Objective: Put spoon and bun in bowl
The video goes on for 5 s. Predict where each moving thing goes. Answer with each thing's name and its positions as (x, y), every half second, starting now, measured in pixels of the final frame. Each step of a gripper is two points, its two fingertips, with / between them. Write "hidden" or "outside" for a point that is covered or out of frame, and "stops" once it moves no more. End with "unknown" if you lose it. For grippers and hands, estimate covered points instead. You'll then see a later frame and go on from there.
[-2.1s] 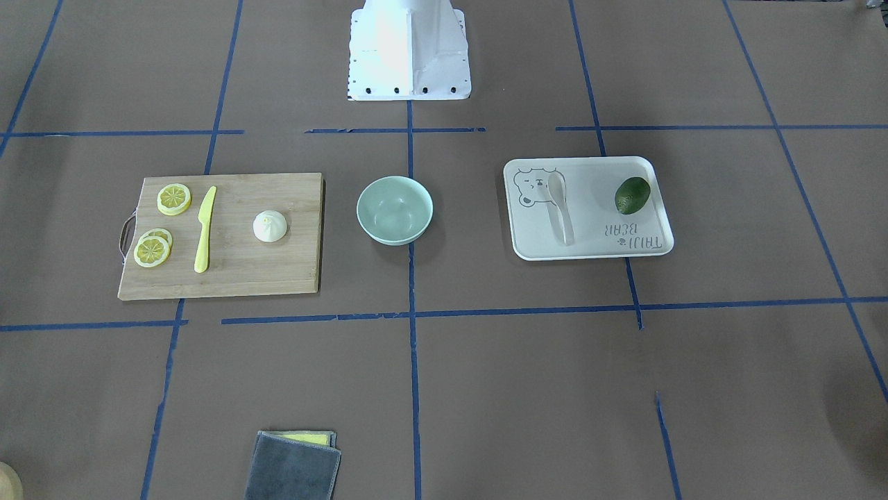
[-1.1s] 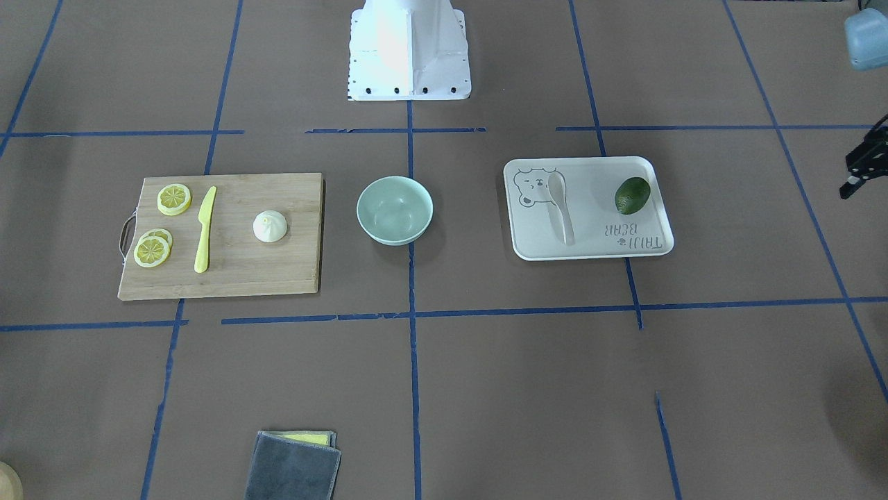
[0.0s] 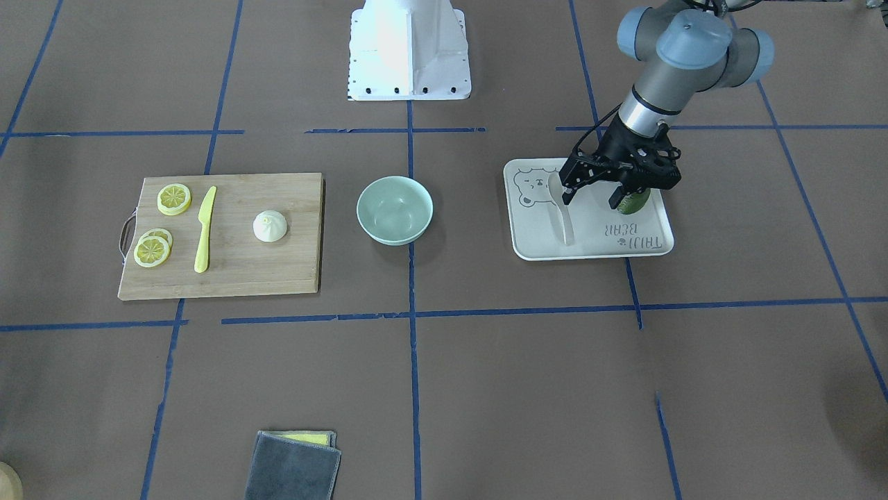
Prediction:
white spoon: (559, 204) (559, 204) (559, 204) (559, 204) (559, 202) (553, 197) (500, 199) (445, 207) (427, 215) (410, 223) (402, 226)
robot's left gripper: (610, 207)/(567, 202) (583, 213)/(543, 214) (581, 217)/(544, 218) (578, 217)/(547, 219) (564, 219)/(557, 219) (562, 211)/(553, 211) (506, 211)/(498, 212) (439, 226)/(432, 227) (412, 219)/(405, 220) (427, 214)/(389, 218) (452, 210)/(410, 214)
robot's right gripper: outside outside outside outside outside outside (98, 222)/(45, 227) (209, 230)/(159, 230) (263, 222)/(215, 222) (281, 218)/(233, 219) (292, 227)/(246, 227)

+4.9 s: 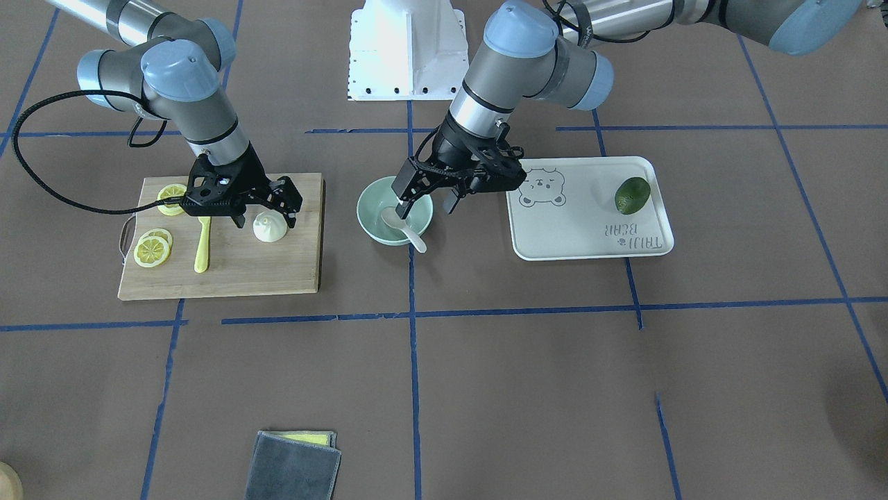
white bun: (269, 225) (271, 226) (272, 228) (317, 222) (373, 214) (377, 205) (390, 205) stops
robot's left gripper: (443, 212)/(401, 216) (470, 210)/(428, 214) (526, 216)/(478, 221) (624, 229)/(571, 230) (713, 237)/(656, 235) (775, 239)/(714, 235) (822, 232)/(760, 228) (859, 229)/(797, 222) outside/(844, 198) outside/(884, 177) outside
robot's right gripper: (291, 225)/(245, 225) (288, 231)/(252, 230) (277, 231)/(269, 231) (320, 227)/(313, 227) (376, 218)/(370, 219) (403, 206)/(375, 212) (415, 197)/(366, 208) (392, 194)/(341, 204) (290, 210)/(231, 219) (97, 233)/(30, 250) outside

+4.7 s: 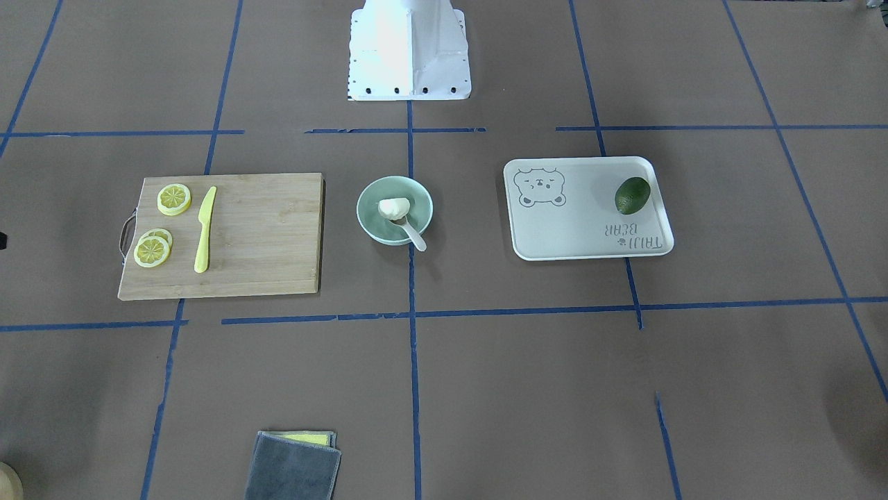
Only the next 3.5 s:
robot's right gripper: (13, 243)/outside outside outside outside stops

